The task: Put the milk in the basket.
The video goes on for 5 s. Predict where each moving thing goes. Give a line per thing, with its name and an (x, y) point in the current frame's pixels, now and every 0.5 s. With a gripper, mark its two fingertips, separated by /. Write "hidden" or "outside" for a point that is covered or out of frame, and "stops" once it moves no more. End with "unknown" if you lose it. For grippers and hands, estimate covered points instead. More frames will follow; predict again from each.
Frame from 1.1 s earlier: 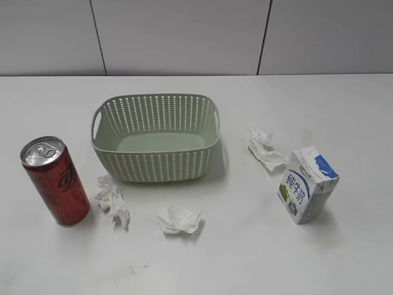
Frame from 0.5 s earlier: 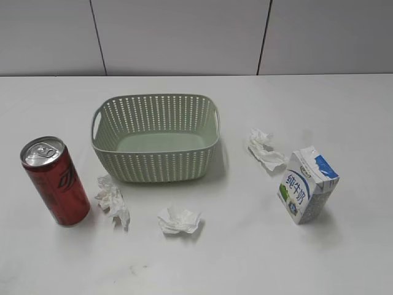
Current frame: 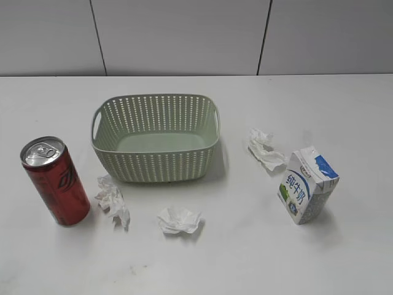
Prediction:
white and blue milk carton: (308, 186) (308, 186) (308, 186) (308, 186) (308, 186) (310, 180) (260, 102) (219, 96) (189, 121) (179, 127) (177, 128)
robot's right gripper: outside outside (339, 129)/(381, 112) (300, 178)/(335, 162) (291, 198)/(319, 185) (299, 191)/(317, 183) (261, 105)/(280, 97) (175, 91)/(193, 82) (175, 131)/(190, 121) (163, 139)/(187, 123) (169, 88)/(199, 72)

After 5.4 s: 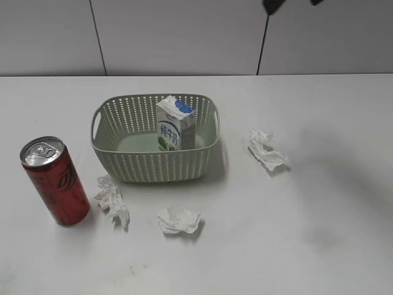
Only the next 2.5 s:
robot's right gripper: (275, 9)/(315, 0) outside outside outside/(313, 84) outside outside

